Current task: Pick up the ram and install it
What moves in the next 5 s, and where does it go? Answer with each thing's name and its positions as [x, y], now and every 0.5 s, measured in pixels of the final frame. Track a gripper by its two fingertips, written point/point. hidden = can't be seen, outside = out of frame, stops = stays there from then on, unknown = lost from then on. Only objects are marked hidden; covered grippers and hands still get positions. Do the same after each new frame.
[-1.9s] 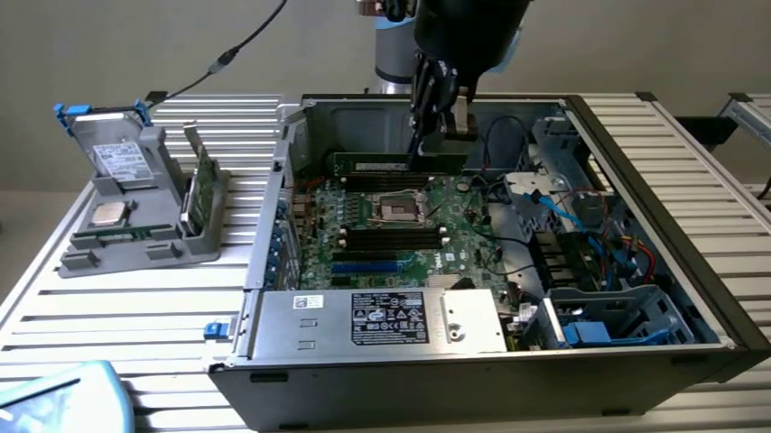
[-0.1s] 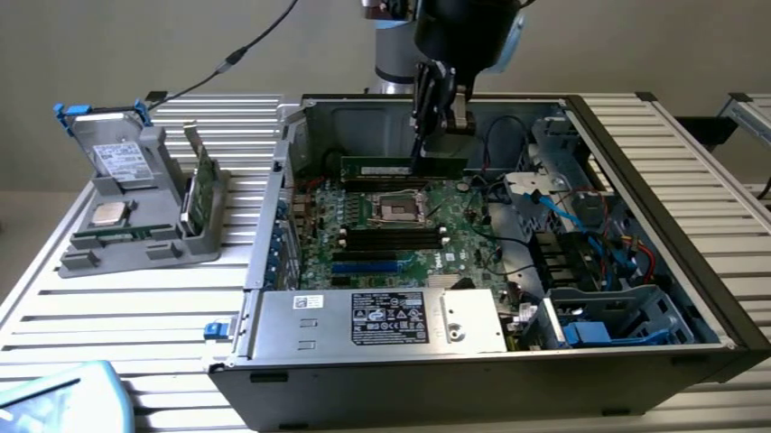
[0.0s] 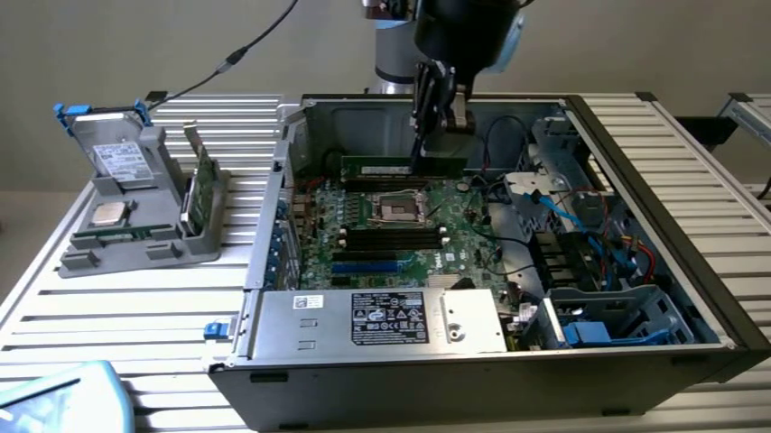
green RAM stick: [404, 167] [404, 165] [405, 167] [405, 170] [404, 175] [404, 180] [404, 185] [403, 189] [402, 192] [401, 196] [400, 199]
gripper: [420, 166]/[421, 168] [420, 164]/[421, 166] [421, 164]/[421, 166] [421, 169]/[421, 171] [420, 175]/[420, 177] [419, 180]/[419, 182] [418, 186]/[418, 188] [417, 191]/[417, 193] [416, 195]/[416, 197] stops

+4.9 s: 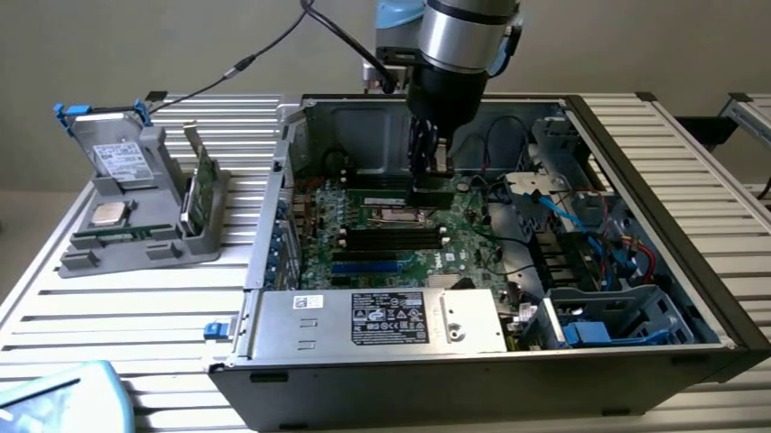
green RAM stick: [400, 198] [399, 202] [398, 206] [398, 209] [396, 213] [395, 217] [394, 221] [394, 225] stops
gripper: [414, 199]/[414, 201] [413, 201]/[413, 203] [412, 204]/[413, 206] [413, 207]/[414, 209] [411, 211]/[411, 213] [407, 214]/[408, 216] [407, 218]/[408, 220] [407, 223]/[408, 225] stops

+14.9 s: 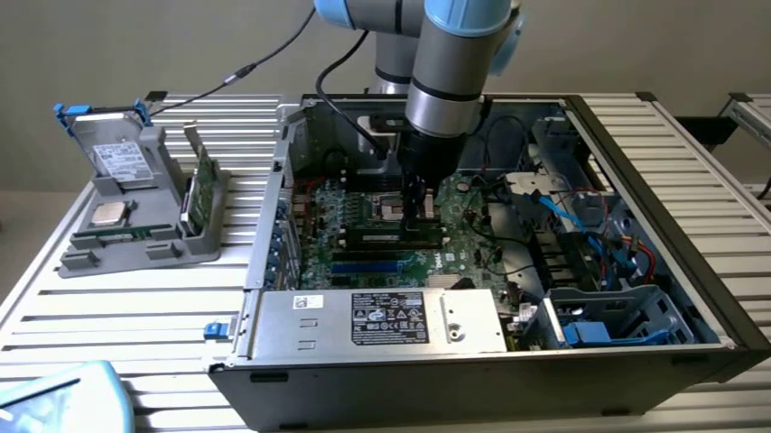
gripper: [407, 235]/[407, 237] [407, 235]/[407, 237] [407, 235]/[407, 237] [407, 235]/[407, 237] [406, 233]/[408, 239] [405, 227]/[409, 244] [403, 221]/[408, 245] [397, 217]/[402, 240] [396, 212]/[401, 235] [397, 216]/[400, 232] [398, 221]/[399, 227]

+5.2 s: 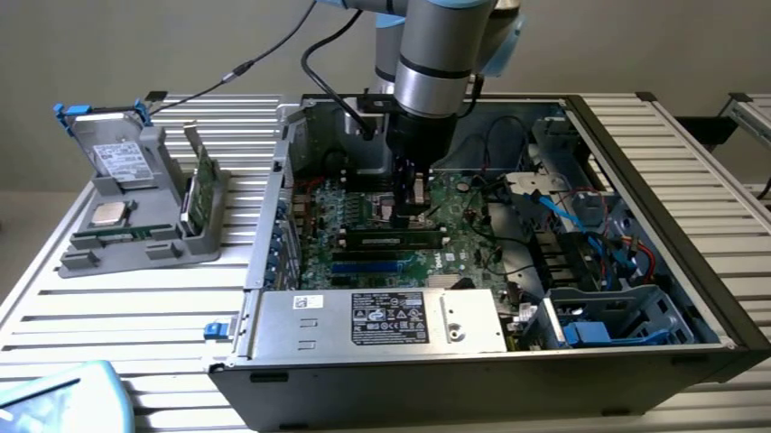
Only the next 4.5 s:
gripper: [398, 223]/[399, 226] [398, 224]/[398, 224] [398, 224]/[398, 224] [398, 224]/[398, 224] [407, 225]/[407, 225] [418, 227]/[418, 227] [417, 227]/[417, 227] stops

